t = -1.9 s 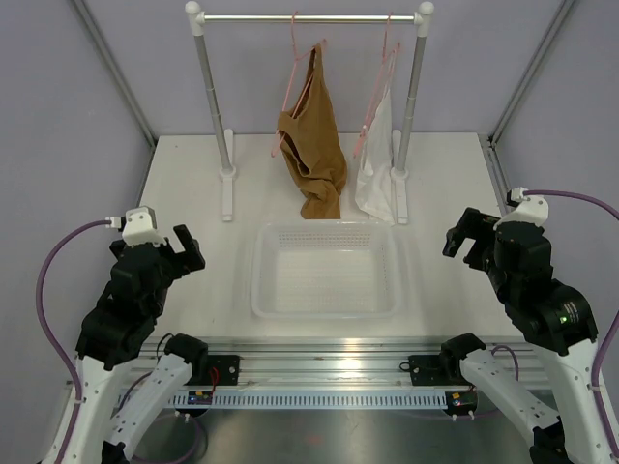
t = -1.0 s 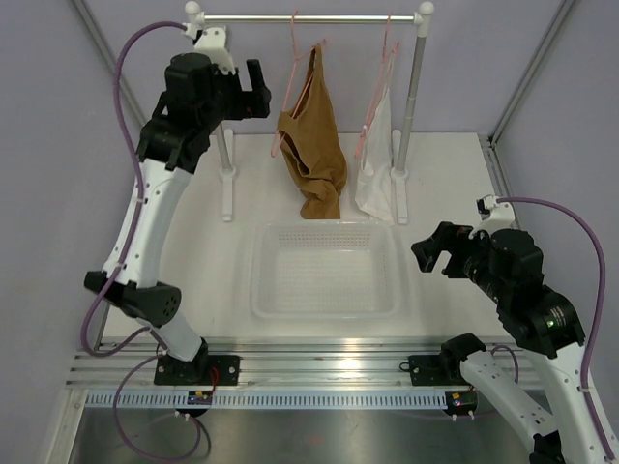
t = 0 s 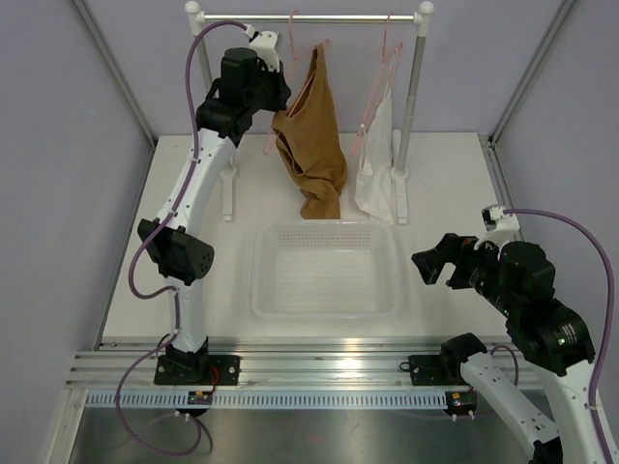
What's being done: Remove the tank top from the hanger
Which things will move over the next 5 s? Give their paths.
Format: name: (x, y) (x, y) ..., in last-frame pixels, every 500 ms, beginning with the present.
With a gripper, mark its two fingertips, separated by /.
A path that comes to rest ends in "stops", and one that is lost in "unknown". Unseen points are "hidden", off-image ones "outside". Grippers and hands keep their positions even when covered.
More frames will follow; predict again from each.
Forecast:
brown tank top: (312, 139) (286, 133) (247, 163) (200, 235) (209, 265) (210, 268) (210, 268) (210, 258) (216, 267) (223, 277) (223, 282)
pink wire hanger: (293, 86) (262, 82) (219, 111) (160, 202) (181, 238) (184, 242) (181, 244) (177, 238) (169, 164) (158, 101) (158, 140)
robot's left gripper: (288, 92)/(288, 92) (268, 73)/(268, 73) (220, 104)/(220, 104) (152, 197)/(152, 197) (178, 246)/(179, 246) (179, 246)/(180, 246) (177, 250)/(177, 250) (172, 249)/(172, 249) (170, 200)/(170, 200) (164, 126)/(165, 126) (150, 149)/(150, 149)
robot's right gripper: (414, 255)/(448, 254) (411, 255)/(445, 253) (404, 248)/(435, 243) (342, 225)/(362, 219) (224, 216)/(243, 203) (209, 203)/(226, 192) (213, 186)/(213, 186) (225, 158)/(225, 158) (228, 186)/(228, 186) (216, 210)/(216, 210) (215, 221)/(239, 205)

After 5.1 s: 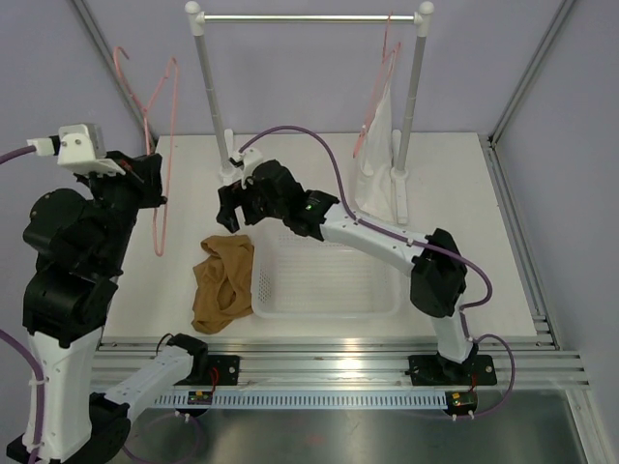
brown tank top: (223, 282) (223, 282) (223, 282) (223, 282) (223, 282) (223, 282) (223, 282) (222, 288) (221, 277) (272, 241) (309, 259)
pink wire hanger: (158, 145) (215, 144) (244, 79) (261, 73) (264, 88) stops
robot's left gripper: (160, 154)/(160, 154) (214, 147)/(214, 147) (240, 79)/(240, 79) (257, 76)/(257, 76) (230, 83)/(266, 76) (96, 188)/(136, 168) (71, 249)/(113, 225) (75, 253)/(119, 231) (69, 260)/(113, 237) (77, 257)/(121, 236) (110, 248)/(154, 233)
robot's right gripper: (219, 218)/(245, 203) (277, 207)/(308, 189) (309, 242)/(337, 223) (329, 248)/(358, 231) (304, 251)/(333, 231) (227, 282)/(244, 250) (218, 302)/(226, 270) (225, 294)/(225, 294) (197, 251)/(197, 251) (255, 195)/(255, 195) (322, 228)/(322, 228)

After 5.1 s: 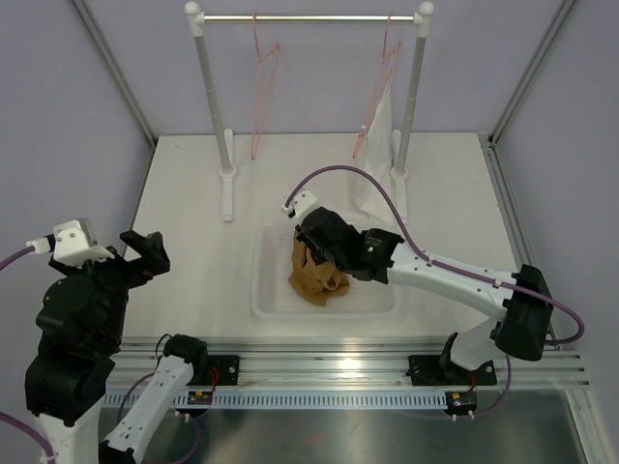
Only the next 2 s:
robot's left gripper: (115, 246)/(158, 232) (133, 243)/(176, 232) (145, 248)/(186, 239) (148, 258)/(188, 250) (147, 257)/(187, 249)
robot's right gripper: (317, 238)/(321, 235) (323, 236)/(357, 216) (421, 202)/(464, 205) (456, 224)/(500, 230) (452, 229)/(496, 235)

